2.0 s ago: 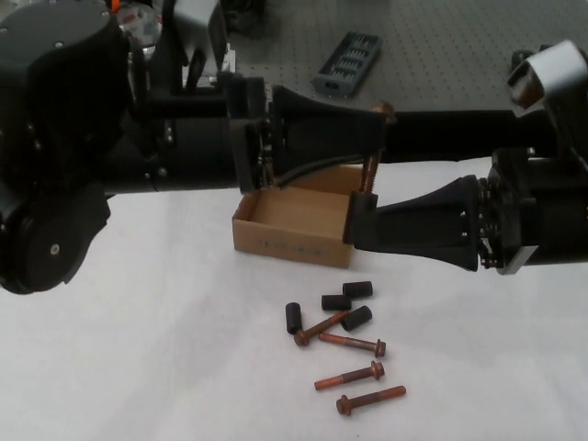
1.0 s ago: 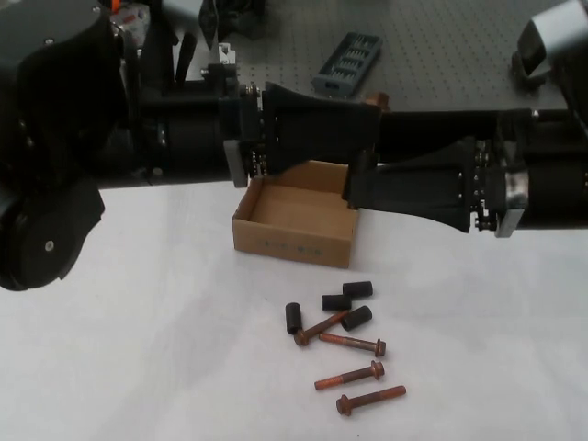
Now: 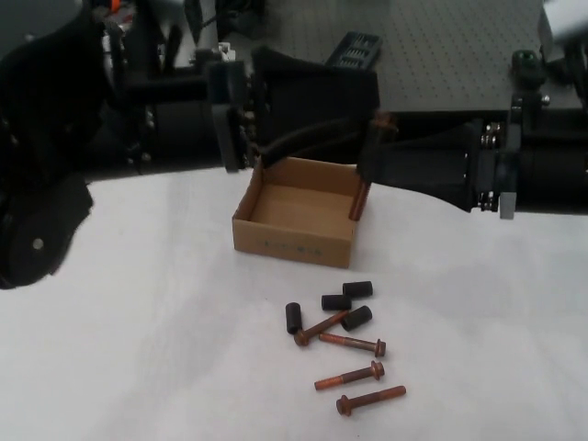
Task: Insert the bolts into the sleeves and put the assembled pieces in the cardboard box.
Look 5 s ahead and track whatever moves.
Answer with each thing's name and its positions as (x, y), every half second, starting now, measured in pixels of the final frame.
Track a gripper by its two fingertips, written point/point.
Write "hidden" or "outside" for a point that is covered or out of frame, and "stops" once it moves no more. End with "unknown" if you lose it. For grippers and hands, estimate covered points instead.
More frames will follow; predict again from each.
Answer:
rusty flange bolt: (370, 166) (339, 153) (322, 155) (318, 187) (317, 213) stops
black sleeve: (374, 155) (342, 143) (323, 147) (318, 180) (316, 209) stops
left gripper: (378, 91)/(367, 131) (196, 27)/(187, 47) (68, 112)/(60, 120) (26, 202)/(22, 207) (24, 213)/(20, 218) (24, 213)/(20, 218) (13, 219)/(9, 224) (17, 224)/(14, 229) (27, 229)/(23, 233) stops
right gripper: (365, 164)/(360, 163) (335, 149)/(340, 144) (317, 155)/(329, 148) (312, 186)/(325, 181) (306, 201)/(332, 200) (307, 187)/(339, 187) (341, 185)/(372, 180) (382, 254)/(409, 241) (424, 339)/(446, 317) (423, 337)/(440, 294) (399, 376)/(402, 329)

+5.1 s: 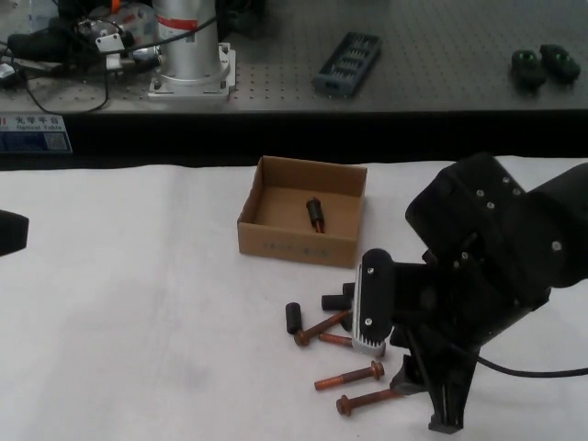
rusty flange bolt: (370, 400) (370, 400) (370, 400) (370, 400) (371, 401) (374, 408) (387, 396) (412, 344) (436, 317) (459, 326) (469, 330)
left gripper: (28, 232)/(24, 236) (28, 232)/(24, 236) (28, 232)/(24, 236) (28, 232)/(24, 236) (28, 232)/(24, 236) (30, 242)/(26, 246) (56, 282)/(52, 284) (135, 281)/(126, 268) (205, 281)/(201, 264) (259, 284)/(277, 275) (279, 297)/(307, 291)
right gripper: (393, 387)/(393, 340) (362, 406)/(367, 362) (363, 411)/(365, 368) (364, 415)/(364, 375) (362, 421)/(360, 386) (362, 419)/(360, 399) (371, 405)/(370, 387) (391, 350)/(393, 332) (412, 320)/(417, 302) (435, 328)/(441, 310) (445, 332)/(450, 312)

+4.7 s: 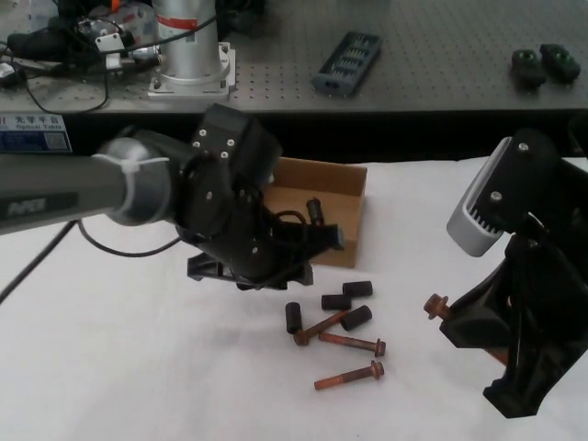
rusty flange bolt: (469, 330) (469, 330) (469, 330) (469, 330) (469, 330) (456, 311) (417, 234) (371, 144) (340, 108) (343, 86) (343, 73)
black sleeve: (294, 318) (294, 318) hidden hidden hidden hidden (318, 252) (309, 266) (331, 229) (336, 170) (338, 153)
left gripper: (281, 286)/(308, 279) (277, 304)/(306, 298) (280, 314)/(306, 309) (284, 322)/(306, 318) (288, 329)/(306, 326) (308, 291)/(324, 283) (319, 270)/(327, 255) (316, 284)/(313, 270) (339, 248)/(335, 234) (347, 186)/(344, 175) (350, 168)/(346, 160)
right gripper: (445, 332)/(450, 312) (445, 332)/(450, 312) (445, 332)/(450, 312) (445, 332)/(450, 312) (445, 332)/(450, 312) (434, 312)/(439, 294) (397, 229)/(401, 216) (353, 132)/(358, 124) (322, 92)/(328, 88) (327, 67)/(330, 73) (329, 51)/(331, 59)

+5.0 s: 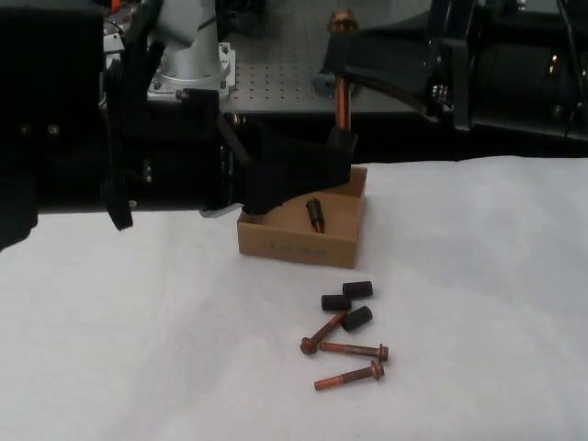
rusty flange bolt: (343, 73) (364, 65) (362, 67) (359, 70) (357, 62) (353, 78) (350, 94) (345, 105) (336, 95) (327, 96) (314, 138)
black sleeve: (338, 153) (339, 147) (342, 148) (345, 149) (351, 135) (348, 136) (344, 136) (341, 129) (337, 92) (332, 73) (319, 123)
left gripper: (350, 168)/(346, 160) (350, 163)/(347, 155) (353, 164)/(350, 156) (356, 165)/(353, 157) (362, 151)/(358, 143) (359, 150)/(355, 143) (356, 150)/(352, 143) (353, 143)/(349, 136) (349, 108)/(346, 103) (344, 89)/(340, 85) (331, 136)/(325, 130)
right gripper: (329, 51)/(331, 59) (351, 45)/(353, 54) (348, 47)/(350, 56) (345, 50)/(347, 58) (345, 42)/(347, 51) (337, 59)/(342, 72) (329, 76)/(336, 93) (325, 94)/(333, 113) (337, 121)/(339, 134) (361, 153)/(359, 161) (433, 211)/(436, 212)

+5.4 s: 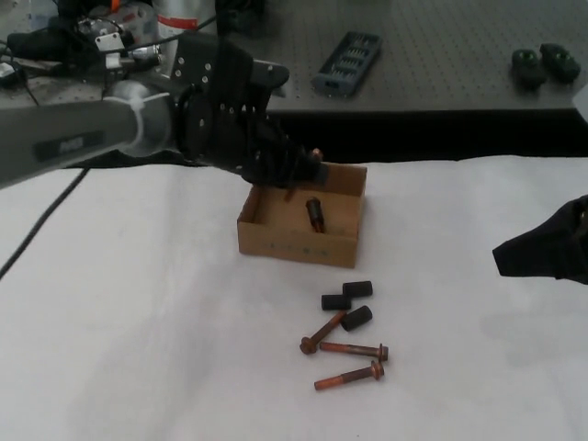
rusty flange bolt: (303, 175) (286, 210) (286, 214) stops
black sleeve: (308, 167) (290, 203) (288, 209) stops
left gripper: (320, 176)/(311, 168) (294, 209)/(287, 196) (279, 201)/(267, 188) (238, 248)/(231, 231) (170, 345)/(165, 333) (149, 341)/(144, 334) (151, 322)/(146, 316) (153, 316)/(148, 311) (153, 316)/(148, 311) (155, 309)/(150, 304) (157, 301)/(153, 297)
right gripper: (496, 262)/(503, 256) (498, 267)/(505, 261) (507, 285)/(514, 278) (554, 303)/(562, 295) (570, 306)/(578, 298) (562, 277)/(571, 267) (463, 264)/(448, 247) (405, 286)/(382, 263) (373, 325)/(353, 296) (368, 332)/(348, 304) (366, 333)/(347, 308)

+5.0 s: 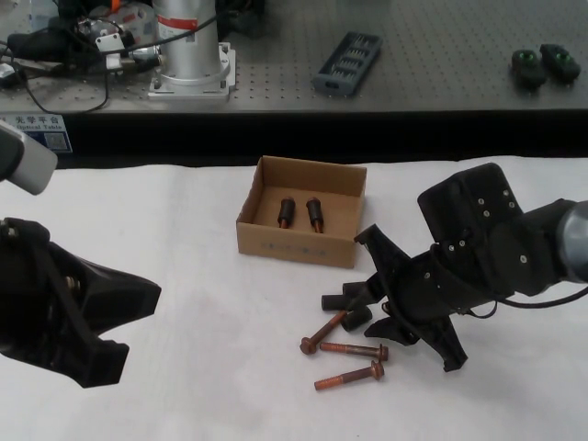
black sleeve: (356, 319) (354, 317) (352, 315) (351, 315) (351, 315) (350, 316) (397, 318) (445, 320) (492, 321) (504, 318) (517, 315)
left gripper: (157, 301)/(153, 297) (158, 299)/(153, 294) (158, 296)/(153, 292) (154, 295)/(150, 291) (154, 295)/(150, 291) (157, 279)/(153, 276) (203, 328)/(193, 304) (249, 378)/(233, 331) (304, 400)/(291, 347) (339, 397)/(328, 352) (373, 394)/(364, 357)
right gripper: (366, 333)/(347, 308) (364, 331)/(346, 305) (362, 328)/(345, 303) (355, 324)/(343, 306) (355, 324)/(343, 306) (354, 324)/(342, 309) (395, 321)/(388, 306) (437, 317)/(434, 303) (480, 315)/(480, 301) (492, 313)/(492, 299) (505, 311)/(505, 297)

